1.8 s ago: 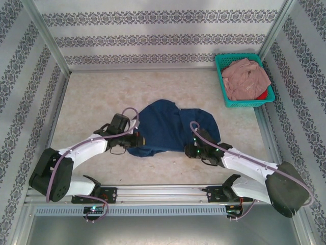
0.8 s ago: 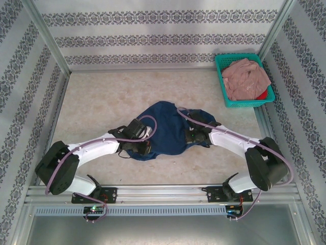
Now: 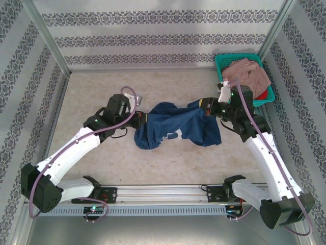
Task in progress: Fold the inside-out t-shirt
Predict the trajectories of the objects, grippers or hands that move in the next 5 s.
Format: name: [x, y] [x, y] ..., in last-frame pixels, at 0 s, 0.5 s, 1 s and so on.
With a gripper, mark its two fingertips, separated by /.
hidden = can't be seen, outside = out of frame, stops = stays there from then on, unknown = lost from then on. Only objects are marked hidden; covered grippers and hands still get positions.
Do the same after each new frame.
navy blue t-shirt: [178, 125] [176, 106] [178, 103] [188, 127] stops
robot's left gripper: [145, 117]/[145, 117] [131, 90]/[132, 90] [137, 87]/[137, 87] [176, 122]/[176, 122] [164, 129]/[172, 132] [167, 141]/[175, 144] [169, 132]/[169, 132] [171, 133]/[171, 133] [169, 133]/[169, 133] [154, 126]/[160, 128] [164, 134]/[170, 137]
robot's right gripper: [200, 103]/[201, 103] [207, 77]/[207, 77] [217, 69]/[217, 69] [202, 125]/[212, 124] [176, 142]/[184, 140] [183, 136]/[183, 136] [191, 143]/[195, 143] [178, 144]/[183, 142] [178, 137]/[179, 137] [173, 129]/[174, 129] [175, 125]/[175, 125]

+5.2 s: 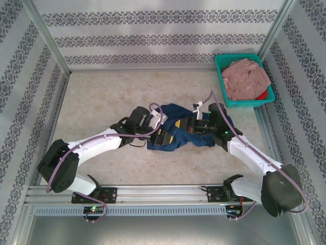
robot's left gripper: [167, 136]/[172, 139] [170, 134]/[176, 137] [175, 131]/[175, 131] [170, 115]/[170, 115] [170, 117]/[171, 117] [163, 121]/[169, 123] [169, 128]/[175, 130] [172, 123]/[172, 123] [167, 122]/[167, 122] [166, 124]/[167, 124] [164, 122]/[164, 122]
robot's right gripper: [176, 125]/[176, 125] [177, 124]/[177, 125] [177, 124]/[177, 124] [182, 120]/[188, 118] [164, 131]/[169, 127] [182, 126]/[183, 126] [183, 128]/[183, 128] [189, 129]/[189, 129] [182, 132]/[188, 129] [179, 131]/[186, 126] [187, 121]/[187, 121]

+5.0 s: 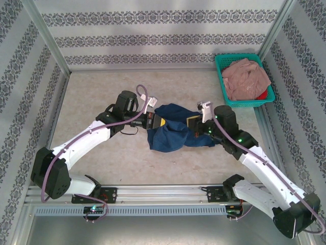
robot's left gripper: [164, 122]/[164, 122] [164, 122]/[164, 122] [163, 122]/[163, 122] [159, 121]/[159, 121] [158, 128]/[165, 131] [161, 121]/[168, 124] [172, 129]/[172, 129] [157, 127]/[164, 130] [150, 131]/[164, 136] [161, 137]/[168, 139] [154, 133]/[166, 139]
robot's right gripper: [187, 121]/[187, 121] [175, 131]/[182, 127] [176, 128]/[183, 124] [184, 120]/[184, 120] [177, 118]/[177, 118] [176, 120]/[176, 120] [186, 120]/[186, 120] [180, 125]/[180, 125] stops

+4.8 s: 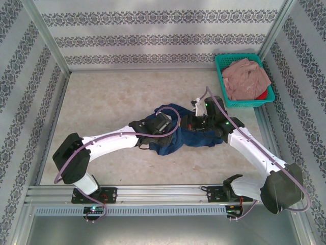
navy blue t-shirt: [186, 129] [186, 129] [186, 129] [186, 129] [188, 128] [191, 126] [191, 126] [178, 126] [163, 124] [151, 122] [150, 122]
robot's left gripper: [159, 135]/[168, 138] [160, 140]/[167, 144] [162, 138]/[169, 144] [165, 139]/[167, 141] [167, 136]/[167, 137] [155, 122]/[155, 122] [158, 126]/[158, 126] [126, 102]/[126, 102] [113, 101]/[113, 101] [98, 100]/[98, 100] [99, 102]/[99, 102]
robot's right gripper: [178, 124]/[179, 124] [178, 124]/[179, 124] [178, 124]/[179, 124] [179, 124]/[179, 124] [180, 122]/[180, 122] [193, 106]/[194, 106] [190, 111]/[190, 112] [205, 113]/[215, 117] [200, 132]/[208, 135] [190, 120]/[199, 121] [189, 135]/[197, 138]

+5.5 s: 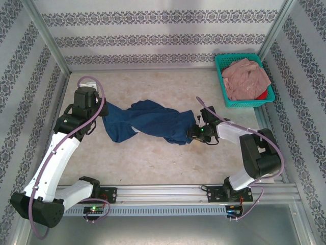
navy blue t-shirt: [150, 122] [150, 122] [150, 122] [150, 118] [153, 88] [151, 89] [148, 85] [139, 61] [141, 106] [146, 107] [145, 110]
robot's left gripper: [100, 102]/[100, 102] [100, 102]/[100, 102] [100, 102]/[100, 102] [92, 94]/[92, 94] [50, 55]/[50, 55] [67, 55]/[67, 55] [69, 21]/[69, 21] [40, 22]/[40, 22] [46, 20]/[46, 20] [96, 42]/[100, 41] [97, 66]/[110, 62]
robot's right gripper: [189, 136]/[194, 138] [189, 133]/[197, 135] [193, 134]/[194, 135] [206, 100]/[206, 100] [243, 65]/[243, 65] [235, 74]/[235, 74] [225, 38]/[226, 38] [240, 41]/[241, 41] [239, 48]/[240, 48] [197, 47]/[199, 47] [191, 82]/[201, 81]

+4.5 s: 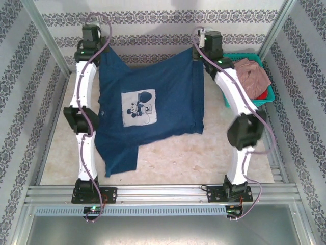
navy blue t-shirt: [146, 107] [145, 110] [143, 113] stops
robot's left gripper: [97, 42]/[101, 42] [97, 67]/[110, 63] [124, 123]/[136, 118] [122, 133]/[134, 128] [152, 120]/[164, 120] [158, 126]/[167, 127] stops
robot's right gripper: [197, 47]/[199, 47] [191, 83]/[201, 82] [195, 125]/[204, 126] [205, 125]/[206, 125] [205, 125]/[206, 125] [215, 124]/[215, 124] [220, 117]/[223, 116] [186, 133]/[193, 131] [195, 126]/[196, 126] [210, 125]/[215, 125] [199, 133]/[206, 134]

